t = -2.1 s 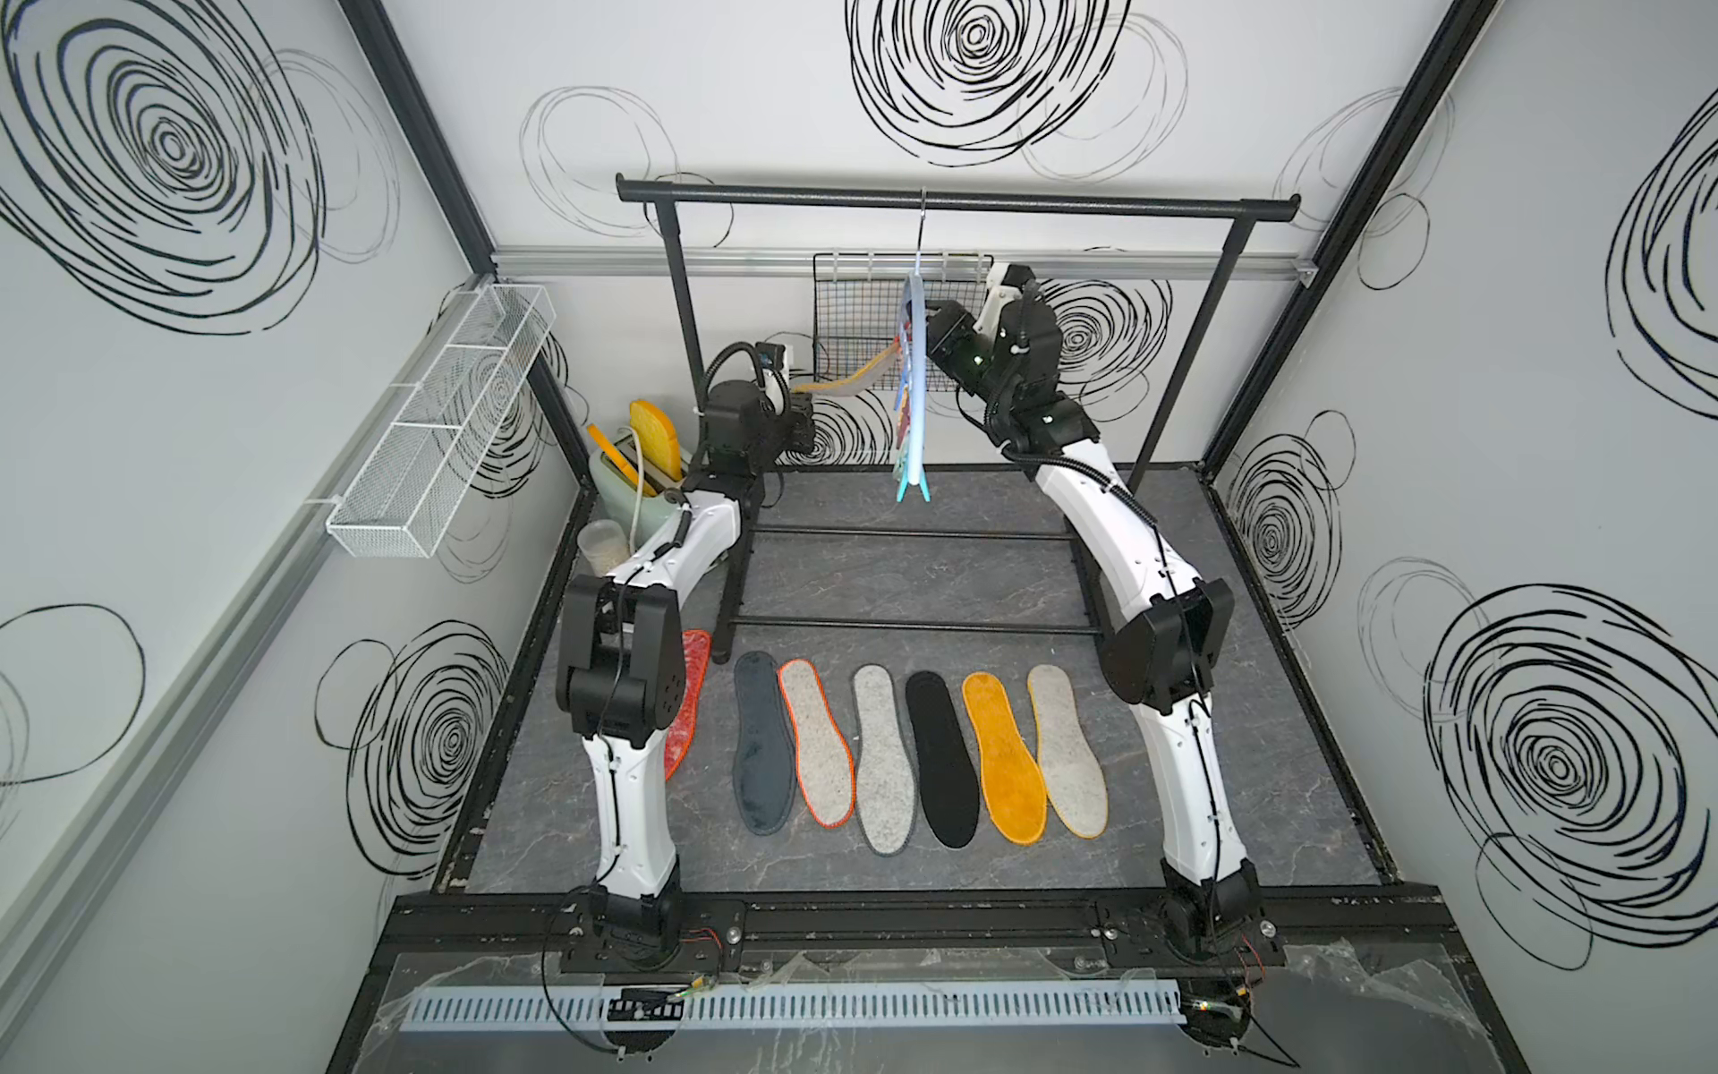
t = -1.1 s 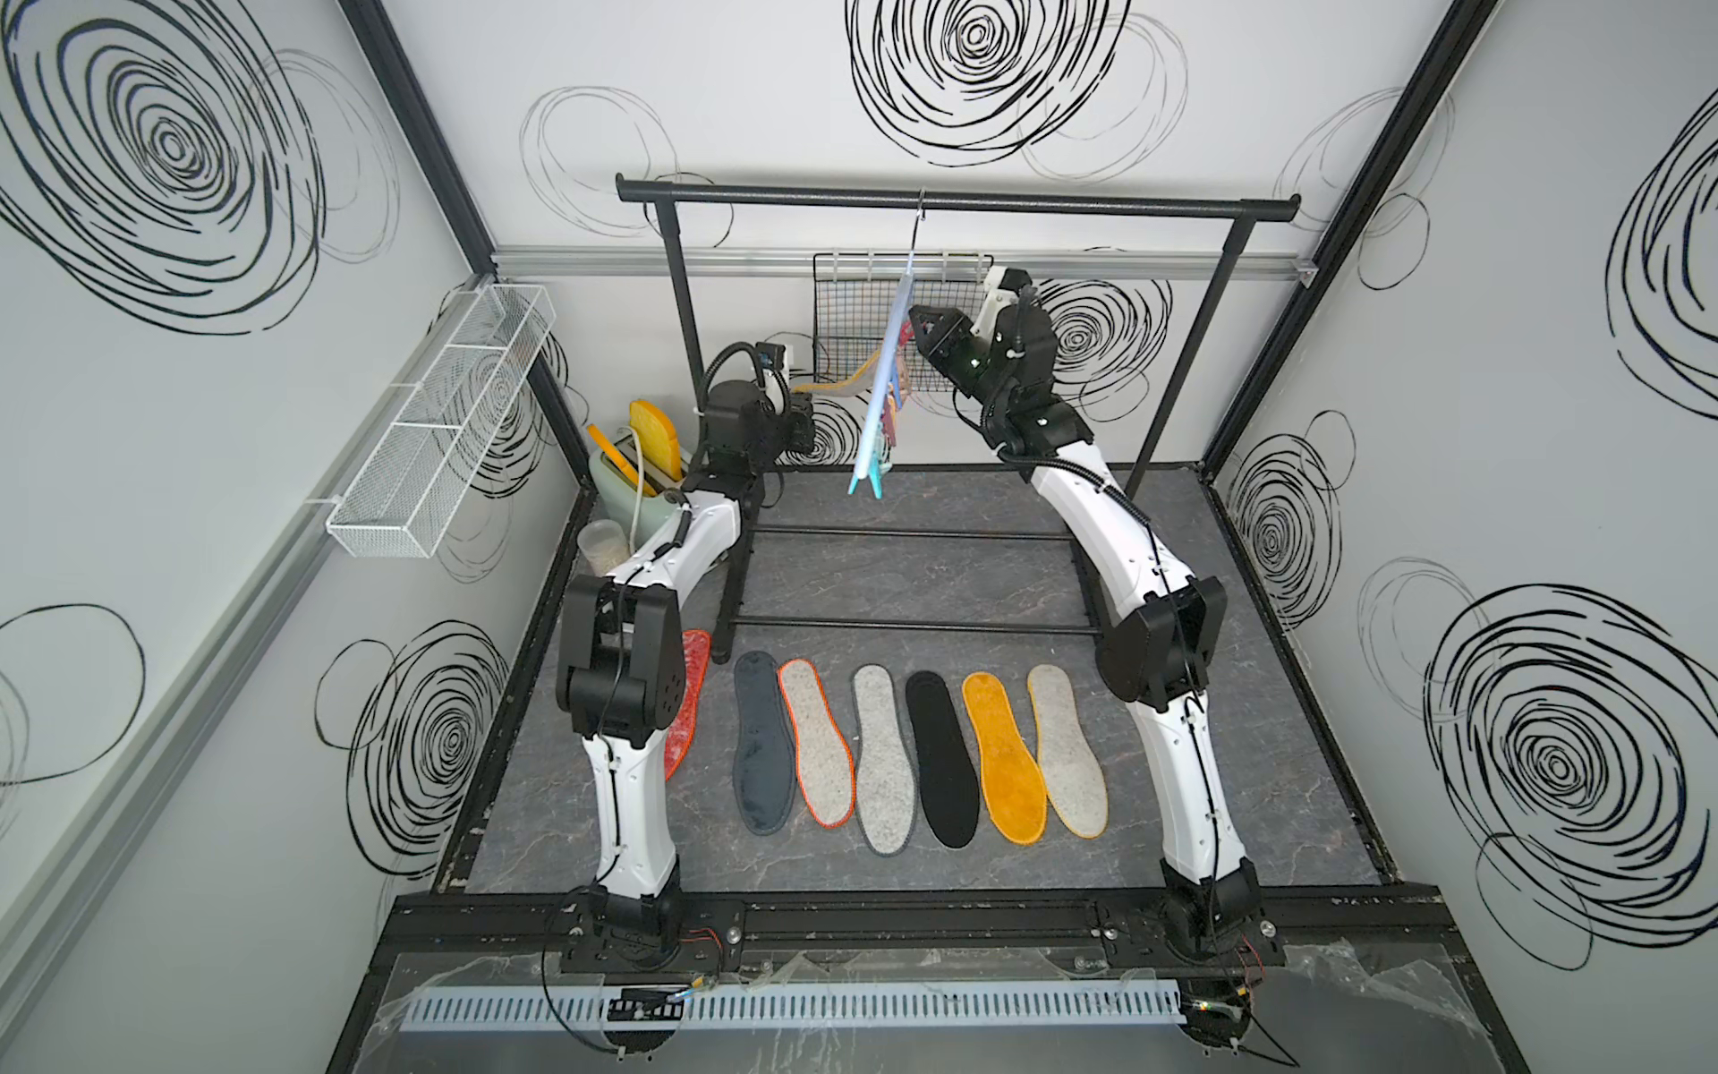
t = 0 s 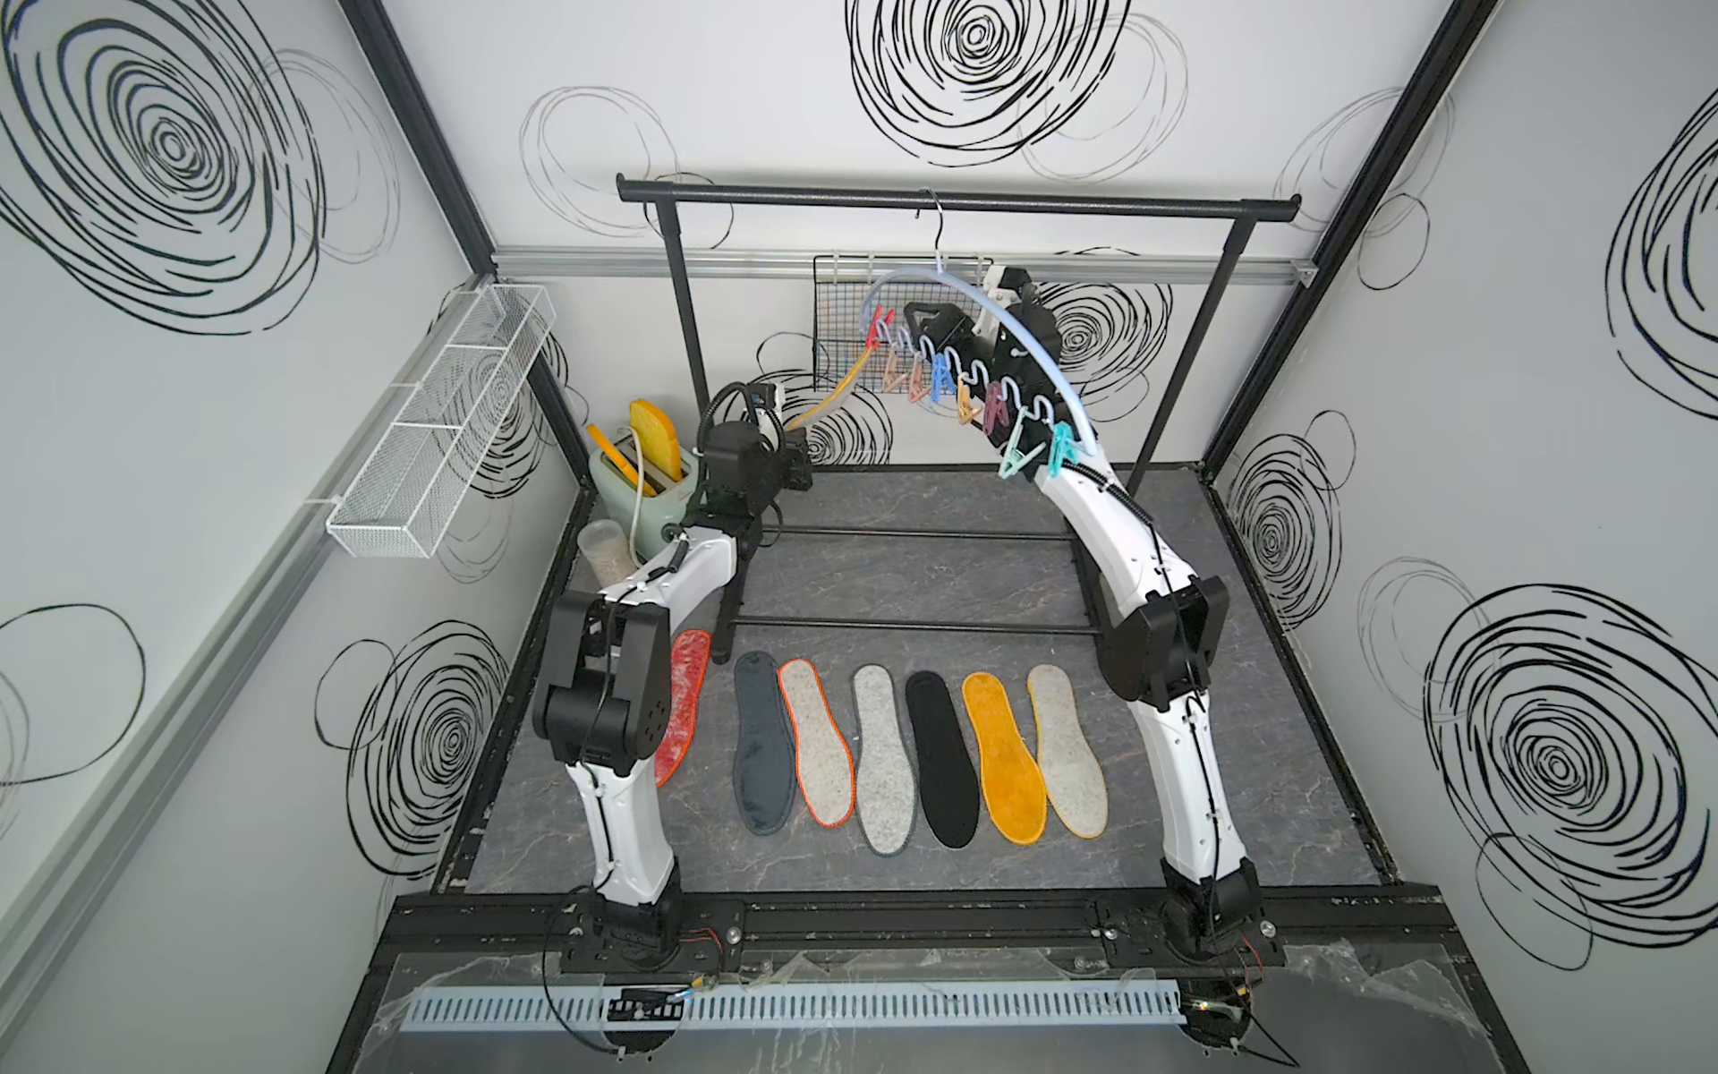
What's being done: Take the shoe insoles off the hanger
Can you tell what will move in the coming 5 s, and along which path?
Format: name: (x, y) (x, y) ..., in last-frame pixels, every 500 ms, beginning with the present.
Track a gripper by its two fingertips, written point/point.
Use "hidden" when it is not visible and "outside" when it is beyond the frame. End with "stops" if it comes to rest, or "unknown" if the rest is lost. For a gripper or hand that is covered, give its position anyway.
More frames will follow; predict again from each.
yellow and white insole: (838, 392) (840, 392) (843, 373) (843, 371) (843, 371) (846, 371) (848, 372) (862, 381) (833, 363) (821, 354) (829, 341)
robot's left gripper: (802, 431)/(805, 431) (806, 422)/(809, 423) (795, 387)/(798, 387) (798, 378)/(801, 378) (802, 374)/(805, 375) (805, 374)/(809, 376) (813, 377)/(816, 378) (848, 417)/(851, 418) (793, 376)/(796, 377) (787, 381)/(791, 381) (793, 363)/(797, 363)
robot's right gripper: (911, 304)/(925, 320) (901, 302)/(916, 317) (894, 299)/(908, 314) (894, 298)/(907, 311) (893, 304)/(904, 318) (890, 296)/(901, 309) (889, 295)/(900, 307) (874, 303)/(886, 313) (920, 297)/(935, 308) (973, 284)/(989, 294) (951, 277)/(965, 278)

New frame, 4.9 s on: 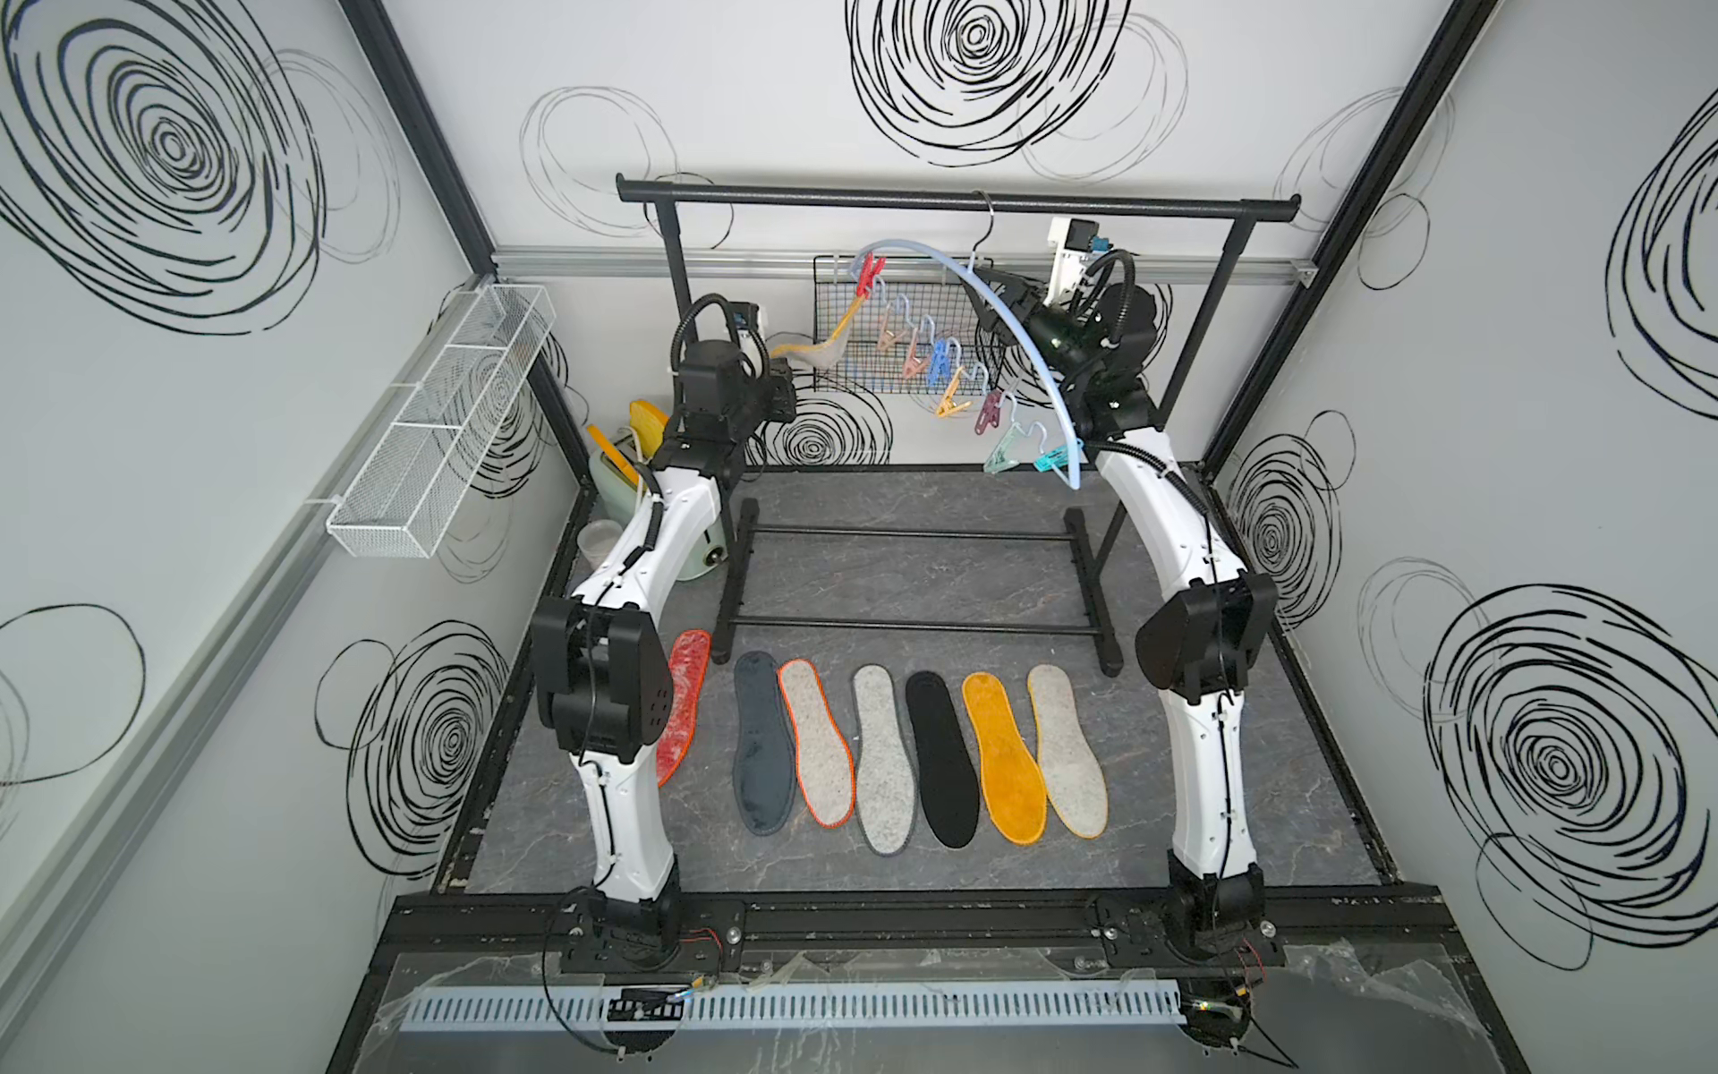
yellow and white insole: (827, 341) (833, 341) (845, 345) (858, 349) (866, 358) (869, 370) (867, 398) (850, 398) (804, 385) (794, 413) (800, 469)
blue clip hanger: (972, 344) (936, 356) (925, 360) (924, 360) (933, 359) (952, 357) (961, 350) (954, 352) (932, 345) stops
robot's left gripper: (784, 363)/(788, 363) (805, 348)/(809, 349) (809, 335)/(812, 336) (812, 365)/(815, 366) (841, 396)/(844, 397) (859, 415)/(863, 417) (861, 445)/(865, 446) (834, 451)/(838, 452) (770, 440)/(773, 440) (785, 442)/(788, 441) (811, 513)/(814, 513)
robot's right gripper: (964, 269)/(979, 270) (893, 295)/(909, 297) (908, 282)/(925, 288) (905, 286)/(920, 292) (906, 288)/(921, 293) (915, 269)/(931, 273) (910, 287)/(926, 292) (915, 288)/(933, 292) (906, 302)/(922, 303) (903, 320)/(920, 321) (976, 414)/(995, 422)

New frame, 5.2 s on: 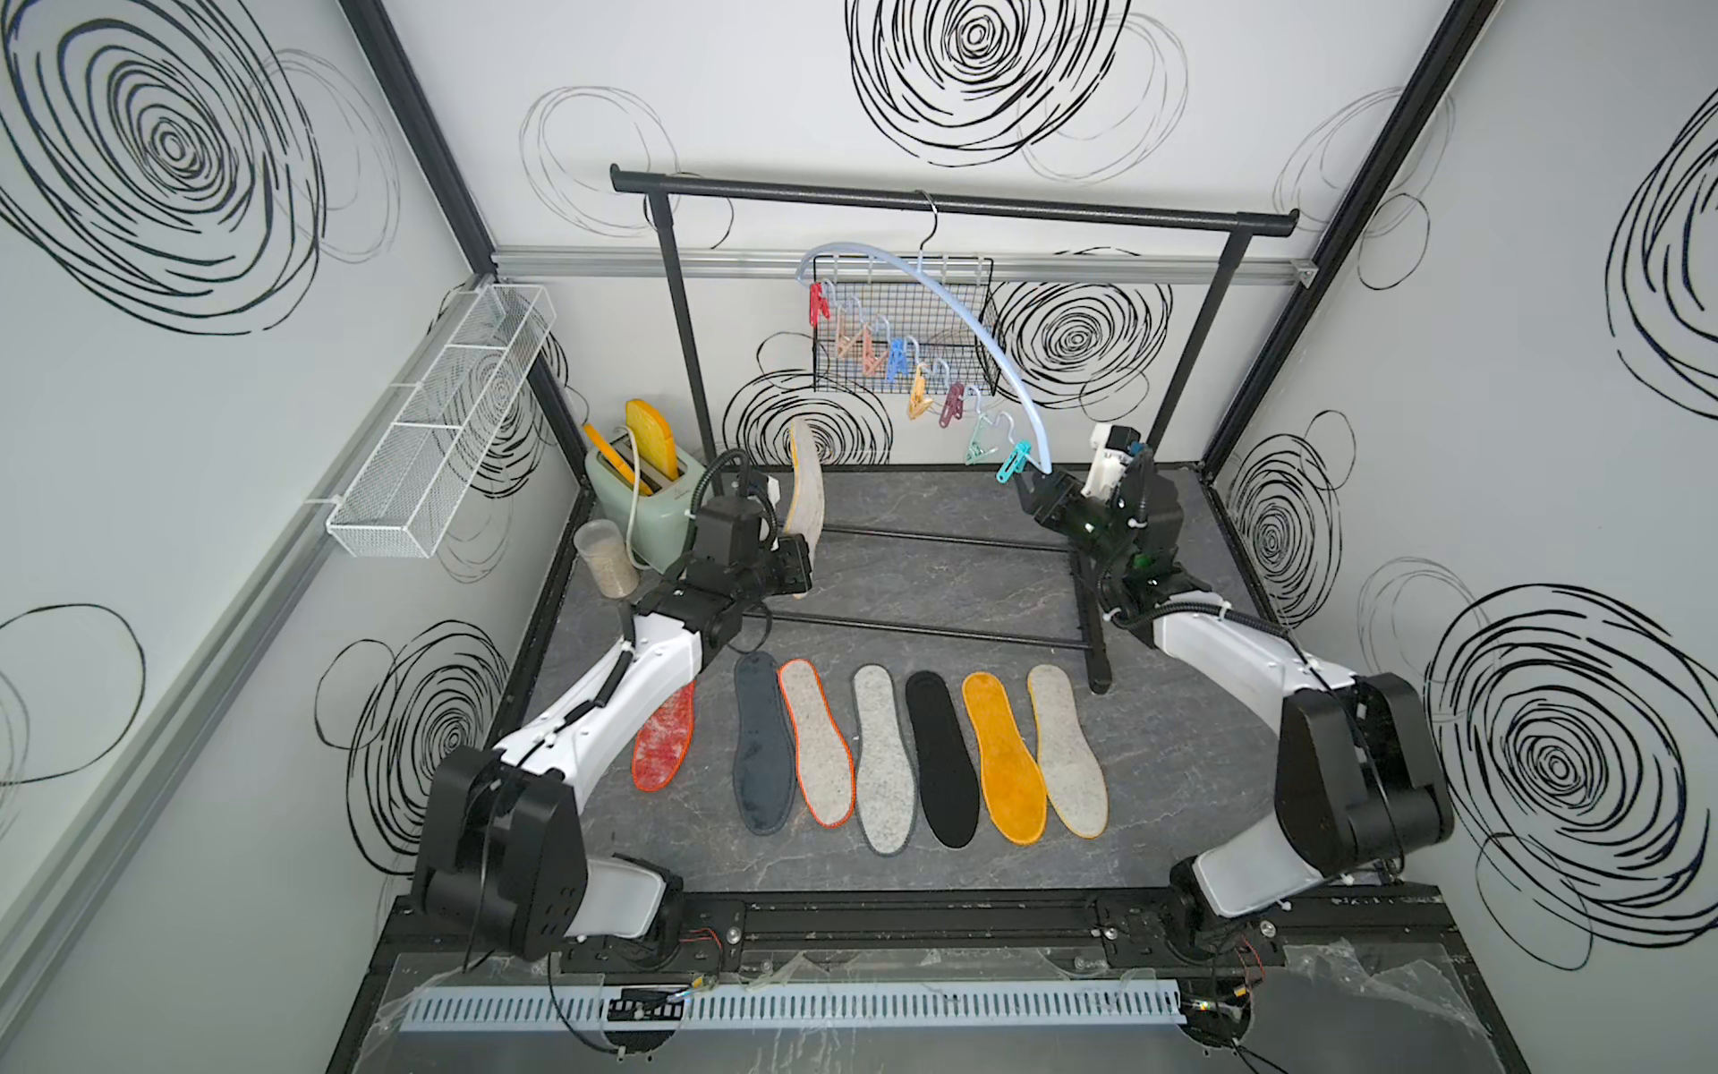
yellow and white insole: (803, 497) (751, 583) (722, 685) (725, 695) stops
robot's left gripper: (801, 549)/(804, 548) (742, 650)/(746, 649) (711, 703)/(715, 702) (695, 727)/(716, 727) (677, 704)/(735, 698) (674, 670)/(742, 654) (665, 633)/(739, 625) (648, 640)/(717, 633) (678, 622)/(744, 628) (673, 602)/(739, 605) (674, 604)/(740, 607)
robot's right gripper: (1012, 465)/(1032, 475) (1033, 557)/(1055, 563) (1052, 576)/(1076, 579) (1063, 583)/(1088, 586) (1063, 585)/(1090, 588) (1066, 590)/(1096, 594) (1116, 615)/(1166, 624) (1133, 638)/(1192, 651) (1132, 625)/(1204, 637) (1123, 605)/(1193, 615) (1122, 608)/(1191, 617)

